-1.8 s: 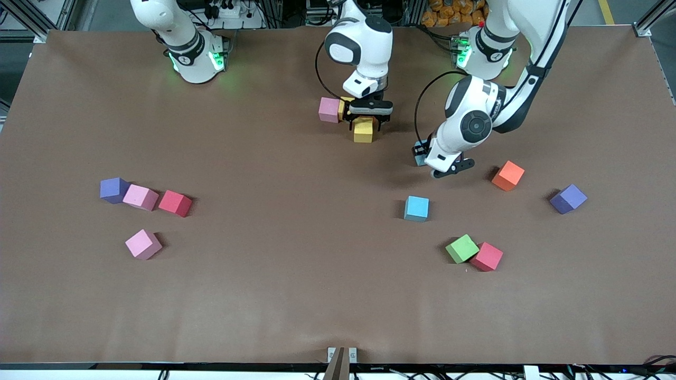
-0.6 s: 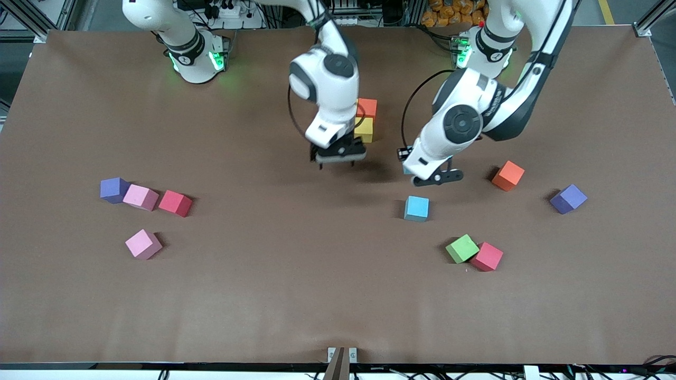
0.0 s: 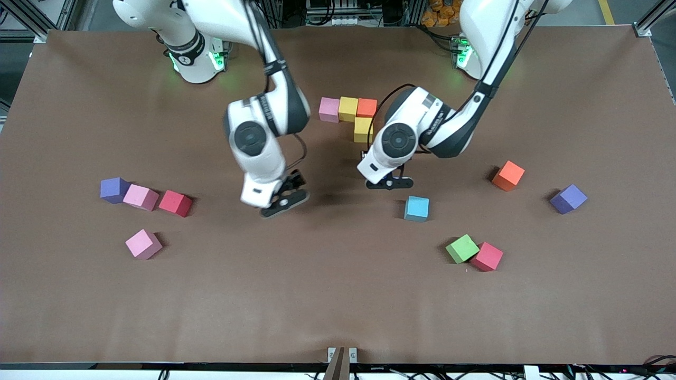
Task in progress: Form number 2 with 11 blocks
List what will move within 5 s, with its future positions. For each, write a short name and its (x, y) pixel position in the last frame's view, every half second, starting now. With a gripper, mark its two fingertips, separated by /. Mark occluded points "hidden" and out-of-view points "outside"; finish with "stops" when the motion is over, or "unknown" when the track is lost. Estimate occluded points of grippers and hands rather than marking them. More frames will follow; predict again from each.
pink block: (144, 245) (144, 245) (144, 245) (144, 245) (144, 245) (144, 245) (144, 245) (145, 246) (157, 249) (182, 252) (215, 248)
robot's left gripper: (374, 160)/(391, 159) (371, 149)/(388, 149) (370, 151)/(387, 151) (366, 154)/(382, 154) (359, 151)/(375, 152) (356, 150)/(372, 151) stops
robot's right gripper: (270, 204)/(297, 191) (217, 219)/(244, 202) (164, 231)/(189, 211) (127, 241)/(152, 220) (122, 250)/(146, 231) (129, 254)/(153, 236) (132, 255)/(155, 237) (137, 254)/(153, 242) (142, 261)/(157, 249) (176, 261)/(191, 251) (208, 255)/(224, 247)

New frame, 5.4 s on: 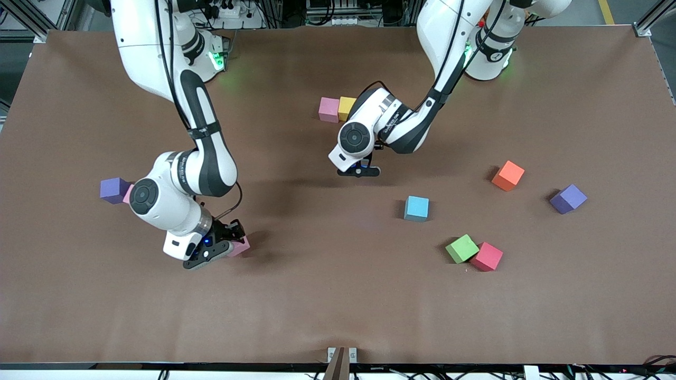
pink block: (235, 243) (245, 235) (257, 229) (264, 225) (269, 223) (273, 221) (279, 218) (305, 202) (326, 189) (335, 183) (347, 178)
robot's left gripper: (353, 146)/(369, 146) (353, 146)/(369, 146) (353, 145)/(369, 145) (352, 145)/(371, 144) (347, 144)/(373, 142) (343, 141)/(370, 140) (356, 148)/(386, 147) (393, 170)/(426, 167) (435, 194)/(468, 190) (457, 215)/(488, 211) (461, 226)/(487, 214)
robot's right gripper: (225, 250)/(241, 242) (237, 242)/(253, 234) (248, 236)/(264, 228) (259, 230)/(275, 224) (262, 228)/(279, 222) (263, 228)/(279, 221) (268, 223)/(285, 217) (295, 207)/(312, 203) (319, 192)/(337, 190) (327, 185)/(344, 184) (339, 178)/(356, 179)

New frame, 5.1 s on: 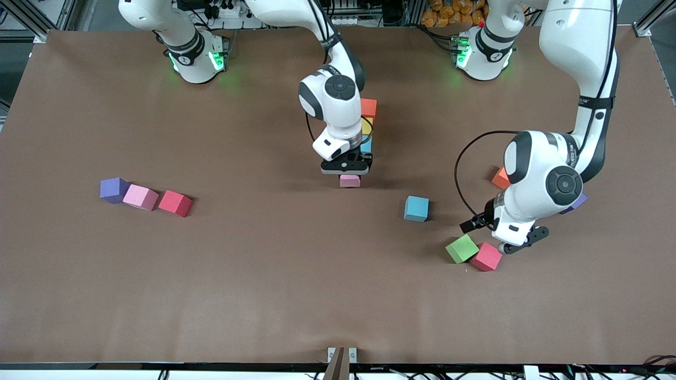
pink block: (350, 176) (356, 173) (357, 172) (358, 171) (348, 176) (339, 173) (330, 162) (326, 155) (328, 152) (332, 150) (335, 148)
robot's left gripper: (464, 228)/(490, 216) (460, 243)/(486, 231) (459, 255)/(484, 243) (454, 255)/(478, 240) (452, 254)/(476, 240) (452, 253)/(475, 239) (452, 252)/(474, 239) (454, 250)/(469, 241) stops
robot's right gripper: (341, 177)/(358, 178) (348, 174)/(365, 174) (350, 173)/(366, 173) (350, 172)/(367, 172) (341, 180)/(357, 179) (332, 178)/(349, 173) (321, 168)/(334, 156) (326, 160)/(334, 146) (333, 161)/(337, 146) (335, 155)/(338, 141) (338, 151)/(341, 137)

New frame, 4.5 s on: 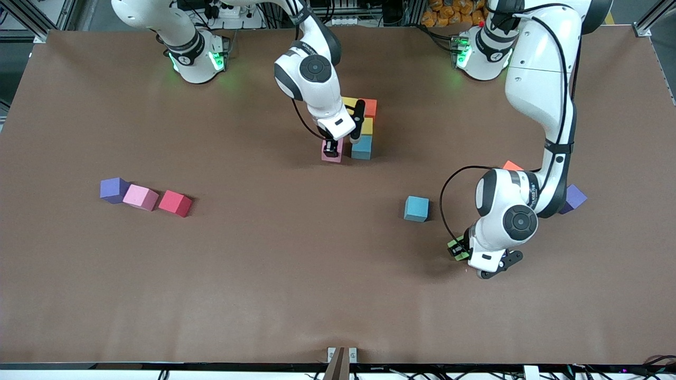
robot's left gripper: (454, 250)/(469, 241) (455, 251)/(469, 242) (455, 253)/(470, 244) (455, 253)/(470, 244) (455, 253)/(470, 244) (455, 253)/(470, 244) (455, 253)/(470, 244) (455, 253)/(470, 245) (458, 255)/(474, 248) (460, 250)/(479, 246) (458, 234)/(479, 237)
robot's right gripper: (335, 155)/(338, 141) (338, 151)/(341, 137) (341, 149)/(343, 135) (344, 150)/(345, 136) (344, 150)/(346, 137) (345, 151)/(347, 137) (346, 151)/(349, 137) (345, 155)/(349, 135) (346, 156)/(351, 133) (343, 147)/(348, 123) (316, 157)/(326, 132)

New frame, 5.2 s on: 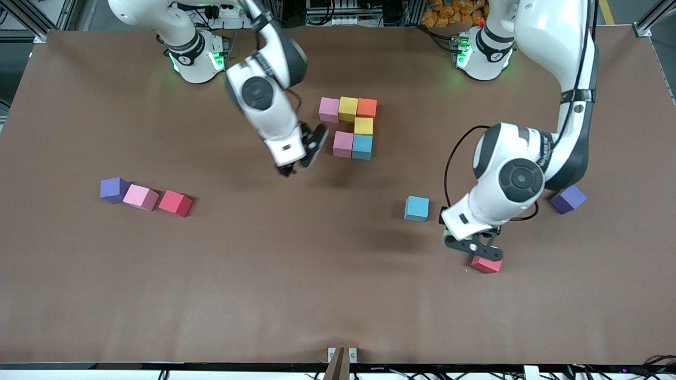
green block: (455, 233) (426, 211) (383, 191) (339, 171) (320, 158) (313, 149) (311, 143) (317, 140) (321, 138) stops
red block: (175, 204) (175, 204) (175, 204) (175, 204) (175, 204) (175, 204) (175, 204) (176, 203) (177, 201) (180, 203) (191, 208)
robot's left gripper: (448, 227)/(469, 233) (418, 208)/(435, 220) (371, 180)/(382, 197) (332, 158)/(338, 174) (313, 154)/(316, 170) (305, 139)/(307, 155) (312, 135)/(313, 150) (319, 133)/(320, 148) (324, 131)/(323, 145) stops
robot's right gripper: (294, 171)/(307, 145) (238, 199)/(258, 176) (195, 216)/(213, 190) (162, 222)/(175, 195) (165, 222)/(176, 195) (172, 219)/(181, 192) (173, 213)/(181, 187) (170, 211)/(178, 186) (172, 208)/(179, 187) (174, 208)/(179, 192) (185, 214)/(193, 198)

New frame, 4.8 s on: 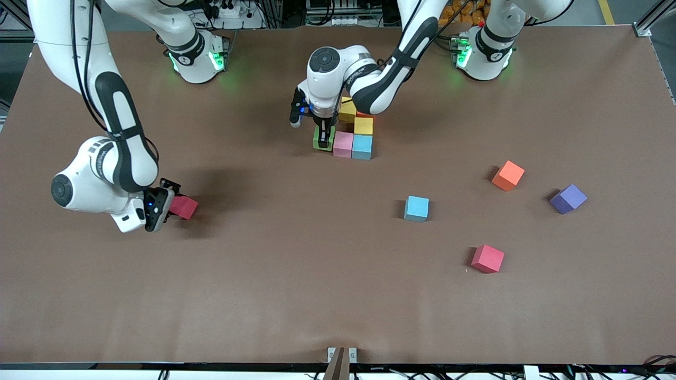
red block: (183, 207) (205, 210) (218, 211) (218, 211) (218, 211) (218, 211) (218, 211) (219, 211) (229, 210) (241, 207) (249, 203)
robot's right gripper: (177, 212)/(184, 196) (199, 214)/(207, 199) (212, 213)/(222, 199) (211, 213)/(221, 200) (211, 213)/(221, 199) (210, 213)/(221, 199) (210, 213)/(221, 199) (211, 213)/(222, 200) (220, 211)/(232, 199) (232, 208)/(246, 197) (240, 203)/(255, 194)

